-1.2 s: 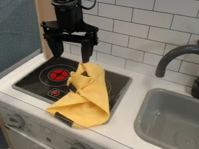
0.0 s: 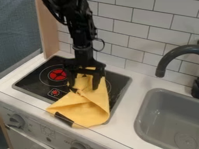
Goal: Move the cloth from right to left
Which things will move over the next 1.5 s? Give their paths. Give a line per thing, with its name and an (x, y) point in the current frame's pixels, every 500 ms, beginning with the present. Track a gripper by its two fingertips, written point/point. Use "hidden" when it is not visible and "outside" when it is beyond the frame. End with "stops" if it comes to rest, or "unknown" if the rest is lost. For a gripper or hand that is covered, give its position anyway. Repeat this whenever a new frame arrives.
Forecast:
yellow cloth: (85, 98) (87, 95) (86, 89) (74, 83)
black robot gripper: (72, 87)/(95, 90) (76, 86)/(99, 87) (75, 82)/(97, 81) (61, 78)/(82, 75)

